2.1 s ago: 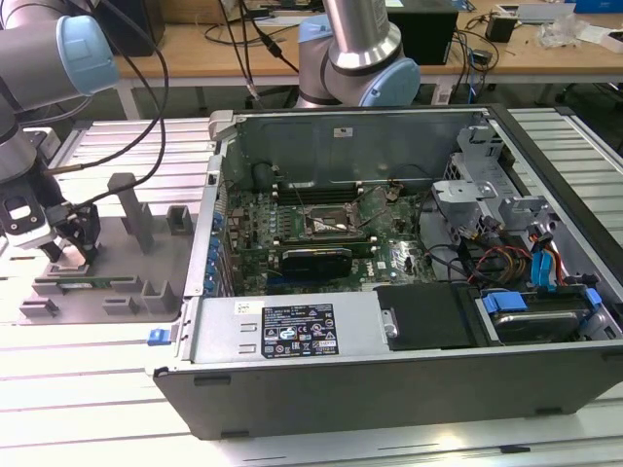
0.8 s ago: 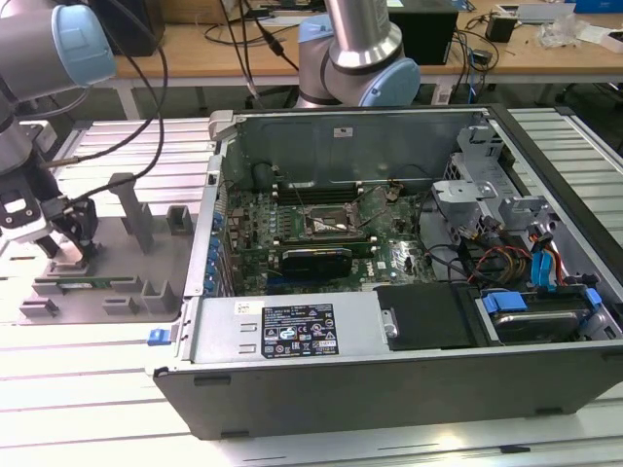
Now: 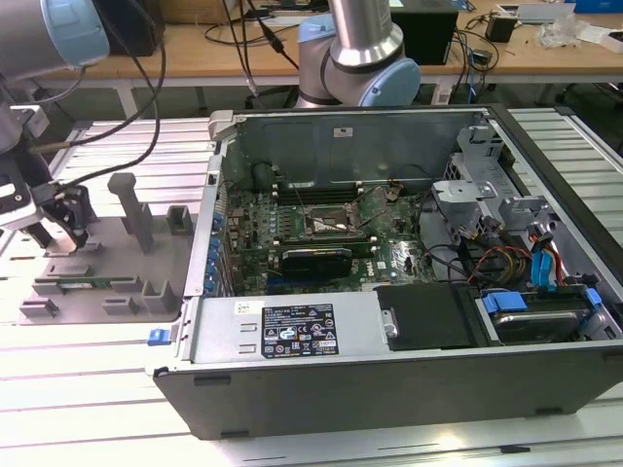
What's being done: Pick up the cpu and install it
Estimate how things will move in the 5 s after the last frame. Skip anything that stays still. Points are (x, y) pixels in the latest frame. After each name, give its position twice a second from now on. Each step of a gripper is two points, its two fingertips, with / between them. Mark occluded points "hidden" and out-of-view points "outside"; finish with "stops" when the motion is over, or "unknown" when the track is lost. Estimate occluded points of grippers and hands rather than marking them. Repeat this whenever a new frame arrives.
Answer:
square silver CPU: (61, 245) (56, 238) (48, 226) (41, 216) (37, 209) (32, 203) (27, 196) (22, 188) (16, 178) (10, 170) (5, 161)
gripper: (83, 246)/(52, 247) (78, 239)/(46, 240) (78, 238)/(46, 240) (65, 220)/(32, 221) (61, 213)/(26, 214) (57, 207)/(22, 208) (53, 201)/(18, 202) (49, 193)/(13, 195) (41, 182)/(4, 183) (36, 174)/outside (32, 167)/outside

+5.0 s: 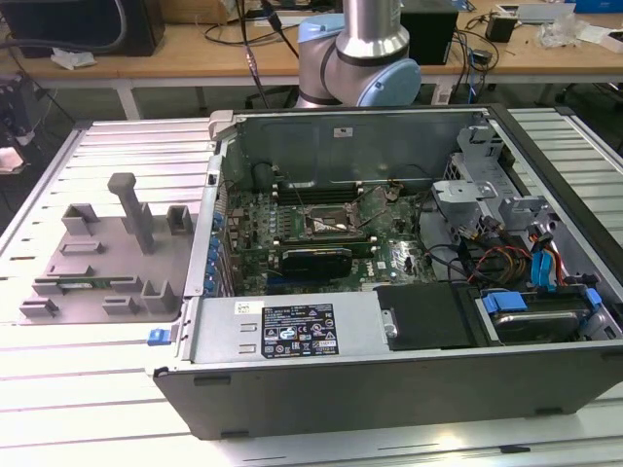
square silver CPU: (5, 161) (1, 157) (0, 146) (3, 141) (9, 140) (28, 139) (43, 139) (57, 138) (73, 137) (87, 136) (101, 135)
gripper: (32, 167)/outside (27, 160)/outside (21, 149)/outside (22, 147)/outside (36, 146)/outside (55, 146)/(15, 147) (74, 145)/(34, 146) (90, 144)/(50, 145) (103, 144)/(63, 145) (116, 143)/(77, 144) (133, 143)/(94, 144)

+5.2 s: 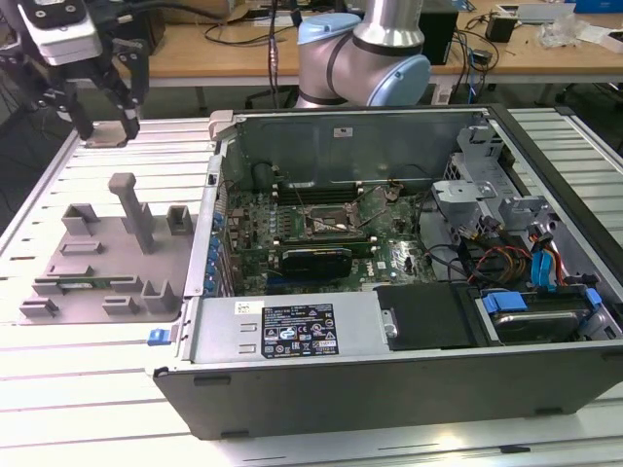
square silver CPU: (107, 135) (135, 134) (156, 133) (181, 132) (201, 131) (219, 131) (238, 130) (258, 129) (278, 129) (300, 128) (322, 127)
gripper: (139, 142)/(100, 143) (162, 142)/(123, 143) (180, 141)/(141, 142) (203, 140)/(165, 141) (228, 139)/(189, 140) (245, 138)/(206, 139) (262, 138)/(224, 139) (280, 137)/(243, 138) (298, 136)/(261, 137) (321, 136)/(283, 136) (341, 135)/(304, 136)

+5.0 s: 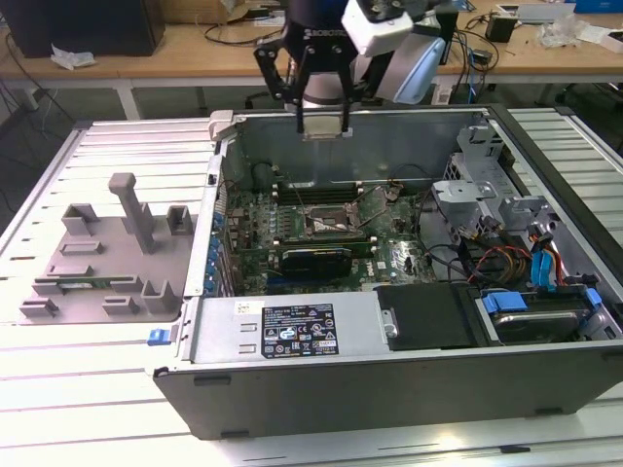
square silver CPU: (322, 127) (336, 127) (350, 126) (361, 126) (356, 135) (352, 145) (349, 155) (348, 164) (348, 172) (347, 178) (345, 184)
gripper: (341, 135)/(304, 136) (361, 134)/(324, 135) (376, 133)/(340, 134) (379, 134)/(342, 135) (372, 144)/(336, 145) (368, 153)/(333, 154) (366, 161)/(332, 162) (365, 169)/(331, 170) (364, 177)/(331, 178) (363, 182)/(330, 183) (362, 188)/(330, 189)

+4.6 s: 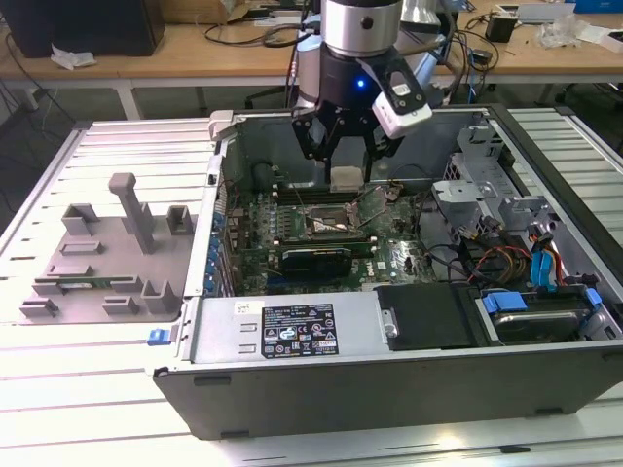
square silver CPU: (347, 179) (345, 185) (345, 191) (343, 193) (341, 195) stops
gripper: (363, 183)/(330, 184) (362, 189)/(330, 190) (361, 195)/(329, 196) (358, 199)/(327, 200) (355, 199)/(325, 200) stops

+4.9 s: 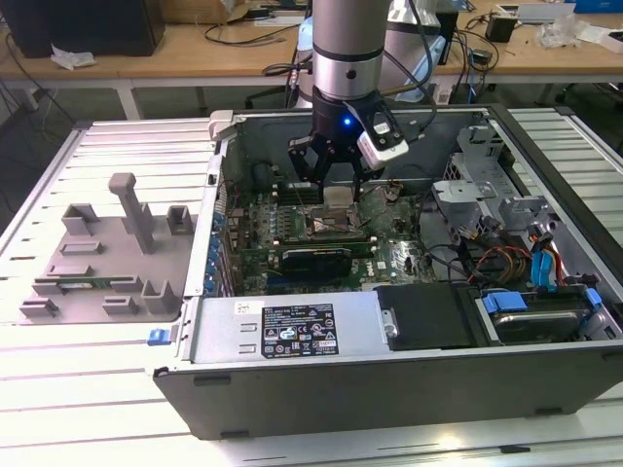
gripper: (353, 200)/(323, 201) (353, 202)/(324, 201) (354, 204)/(325, 200) (354, 205)/(326, 199) (354, 207)/(327, 199) (354, 208)/(328, 198) (354, 209)/(329, 198) (353, 211)/(330, 197) stops

